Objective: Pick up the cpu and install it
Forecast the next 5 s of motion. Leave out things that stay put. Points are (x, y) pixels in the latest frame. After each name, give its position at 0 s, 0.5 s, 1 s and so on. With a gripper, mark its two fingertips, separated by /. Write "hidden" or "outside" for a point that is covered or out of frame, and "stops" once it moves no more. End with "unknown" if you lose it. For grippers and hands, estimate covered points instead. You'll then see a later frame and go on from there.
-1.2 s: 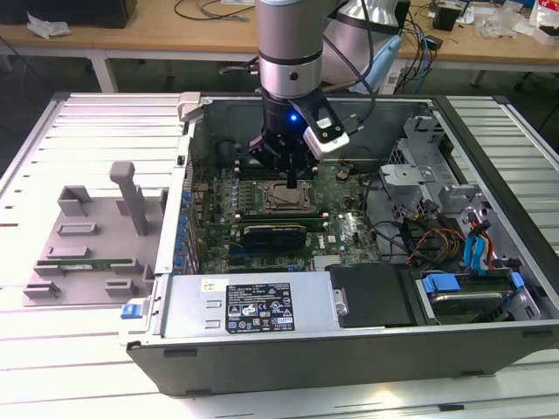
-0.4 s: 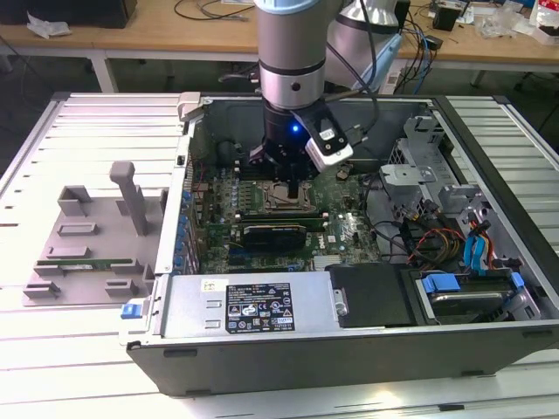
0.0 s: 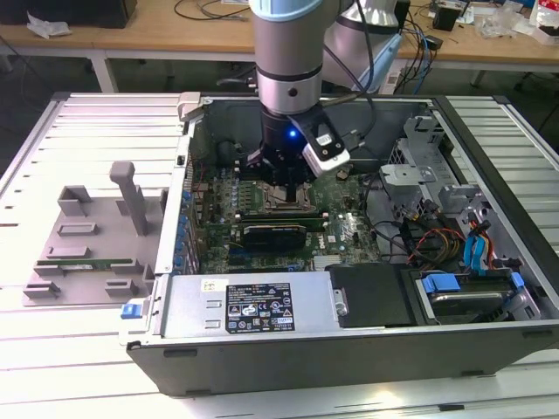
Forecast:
metal CPU socket lever: (300, 200) (297, 201) (295, 202) (294, 203) (293, 203) (293, 204) stops
gripper: (292, 199)/(292, 199) (286, 201)/(286, 201) (283, 201)/(283, 201) (283, 202)/(282, 202) (282, 203)/(282, 203) (279, 205)/(279, 205) (274, 206)/(274, 206) stops

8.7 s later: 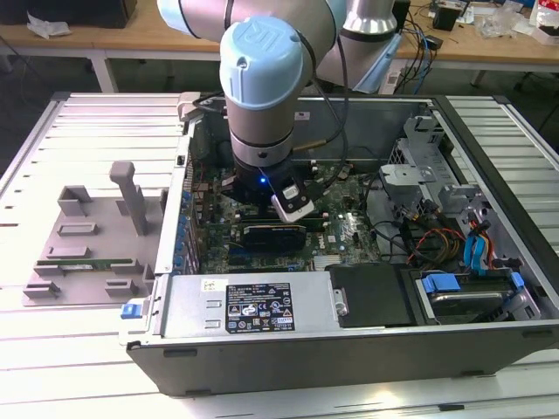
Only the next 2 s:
gripper: (264, 211)/(264, 211) (265, 201)/(264, 201) (269, 200)/(269, 200) (283, 200)/(282, 200) (290, 193)/(290, 193)

